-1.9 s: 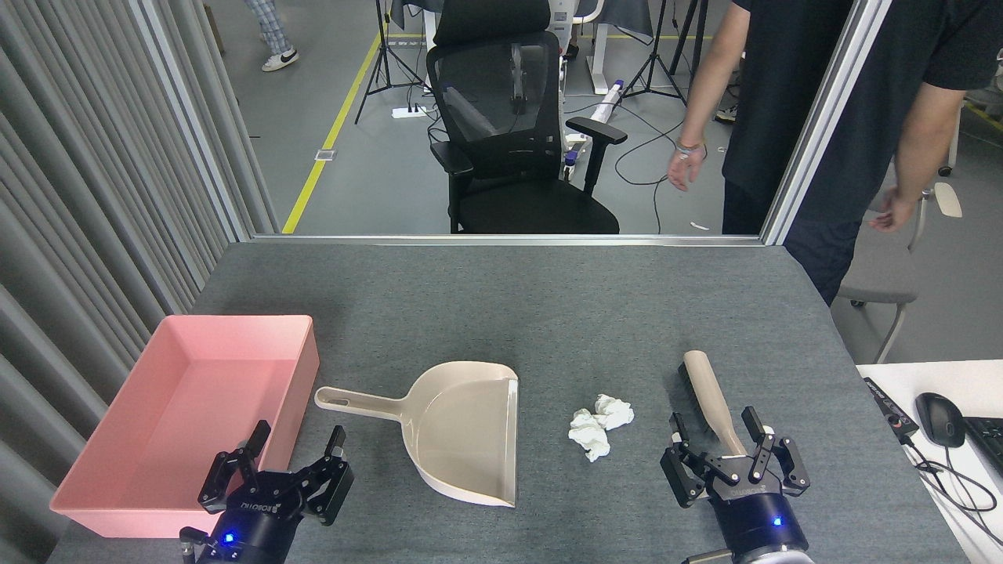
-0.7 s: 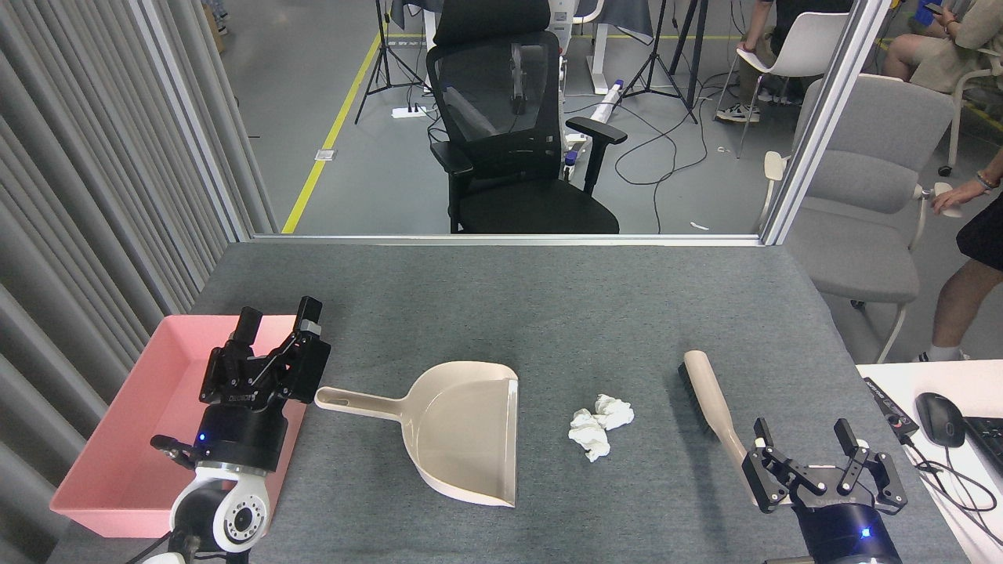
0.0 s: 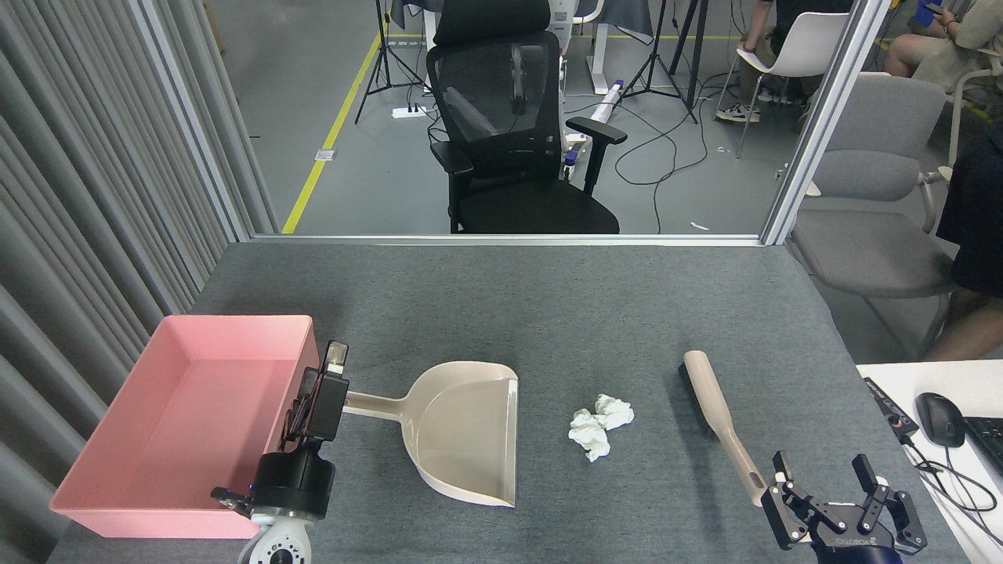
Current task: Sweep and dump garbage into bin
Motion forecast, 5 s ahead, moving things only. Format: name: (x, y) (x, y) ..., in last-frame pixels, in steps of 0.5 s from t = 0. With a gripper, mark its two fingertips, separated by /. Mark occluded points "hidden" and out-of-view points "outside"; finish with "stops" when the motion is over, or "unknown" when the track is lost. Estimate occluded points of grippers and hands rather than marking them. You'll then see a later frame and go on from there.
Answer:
robot's left gripper: (328, 373)/(347, 348) (335, 406)/(350, 377) (335, 429)/(350, 398) (338, 431)/(354, 400) (342, 430)/(357, 400) (346, 437)/(362, 406) stops
robot's right gripper: (853, 453)/(780, 451) (833, 457)/(763, 457) (801, 458)/(734, 458) (779, 470)/(714, 471) (774, 470)/(719, 471) (765, 467)/(720, 468) (761, 465)/(719, 466) (754, 465)/(713, 467) (752, 470)/(713, 471) (747, 468)/(717, 470) (739, 468)/(723, 469)

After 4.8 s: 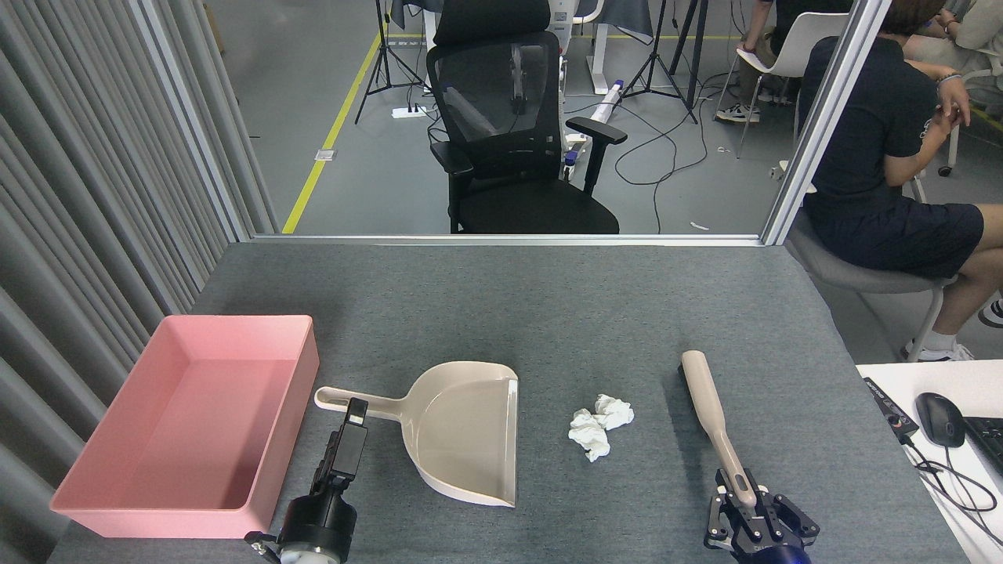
beige hand brush: (712, 418) (705, 417) (704, 412) (707, 411) (708, 404) (707, 404) (707, 404) (707, 404) (706, 403) (695, 406) (670, 420)
robot's left gripper: (351, 436)/(367, 405) (352, 438)/(368, 407) (354, 444)/(370, 413) (367, 442)/(385, 408) (374, 421)/(392, 388) (358, 419)/(371, 385) (359, 415)/(365, 389) (367, 415)/(372, 393) (377, 403)/(381, 388) stops
robot's right gripper: (741, 468)/(722, 468) (736, 468)/(723, 469) (734, 465)/(724, 465) (737, 463)/(726, 463) (738, 458)/(728, 458) (737, 456)/(727, 457) (738, 456)/(727, 457) (739, 456)/(727, 457) (739, 457)/(727, 457) (733, 453)/(721, 454) (711, 477)/(699, 478)

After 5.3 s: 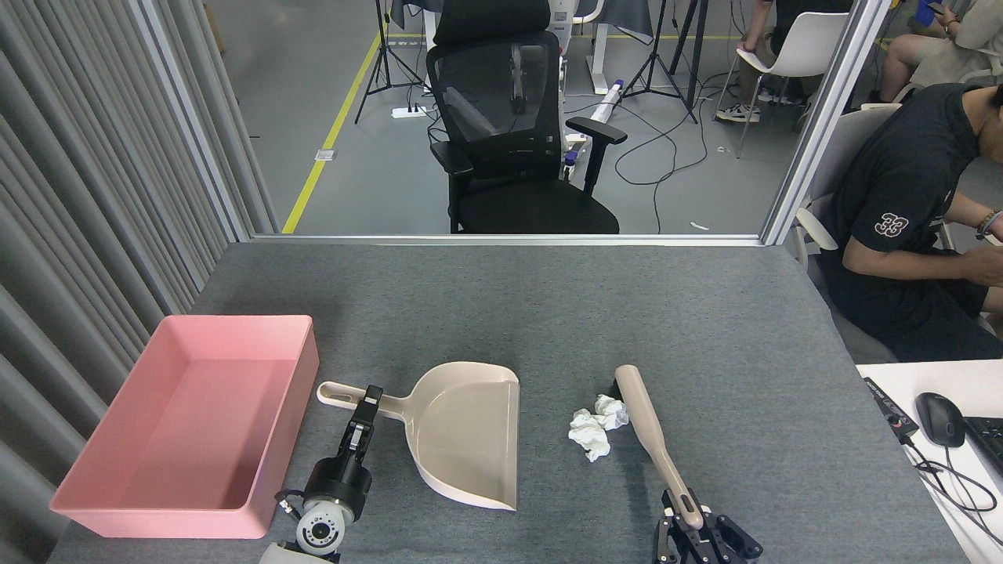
beige dustpan: (450, 429) (450, 431) (450, 432) (439, 413) (392, 378) (323, 341) (150, 317) (96, 356) (107, 320) (206, 315) (361, 363)
beige hand brush: (649, 436) (570, 438) (532, 401) (620, 391) (676, 403) (672, 409) (668, 409) stops
crumpled white paper: (588, 436) (531, 444) (462, 452) (432, 437) (385, 404) (318, 369) (144, 350) (91, 393) (192, 419) (213, 418) (213, 418)
crumpled white paper: (611, 412) (527, 421) (453, 424) (427, 405) (380, 372) (312, 336) (136, 314) (106, 357) (250, 416) (271, 409) (271, 409)
robot's left gripper: (381, 401)/(383, 394) (383, 402)/(385, 395) (383, 404)/(385, 397) (373, 387)/(375, 379) (349, 362)/(350, 354) (240, 326)/(239, 317) (40, 306)/(38, 295) outside outside (103, 269)/(104, 259) (335, 357)/(337, 348)
robot's right gripper: (681, 488)/(669, 489) (614, 493)/(603, 494) (513, 460)/(501, 462) (679, 446)/(667, 447) (719, 459)/(706, 461) (711, 465)/(699, 467) (706, 466)/(694, 469) stops

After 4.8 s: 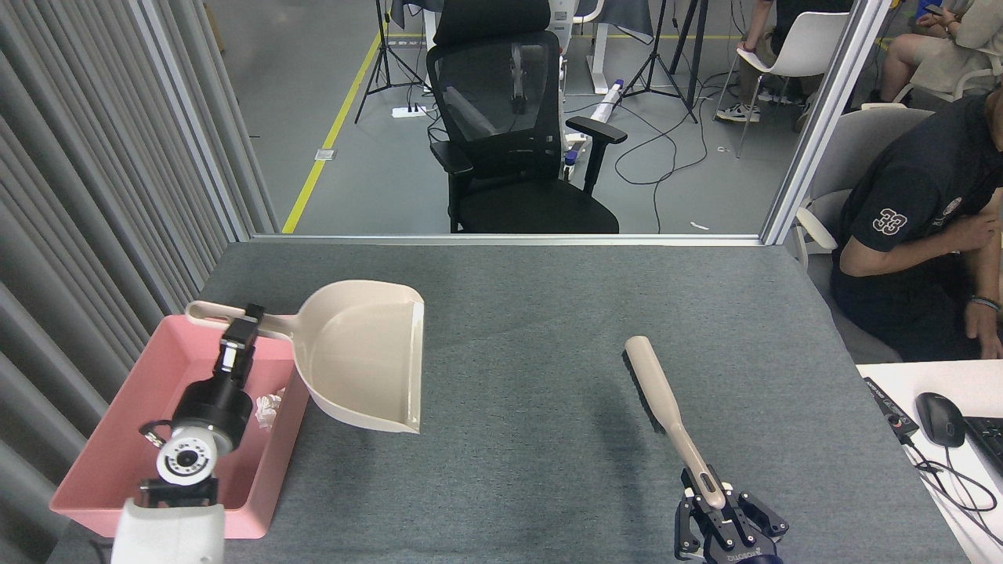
beige dustpan: (343, 349) (398, 390) (440, 417) (447, 421) (454, 432) stops
beige hand brush: (663, 409) (663, 408) (663, 407) (643, 415) (641, 418) (633, 441) (598, 472) stops
robot's left gripper: (270, 324)/(271, 315) (350, 383)/(353, 374) (368, 401)/(369, 391) (375, 406)/(377, 393) (380, 425)/(388, 388) (368, 464)/(384, 430) (346, 445)/(368, 417) (323, 399)/(382, 400) (262, 400)/(331, 402) (245, 419)/(314, 416) (250, 414)/(319, 411)
robot's right gripper: (701, 465)/(689, 467) (701, 464)/(689, 466) (701, 463)/(688, 465) (684, 469)/(669, 472) (694, 471)/(657, 479) (730, 462)/(669, 472) (756, 426)/(691, 432) (758, 393)/(693, 393) (704, 383)/(642, 384) (691, 375)/(628, 377) (691, 377)/(628, 380)

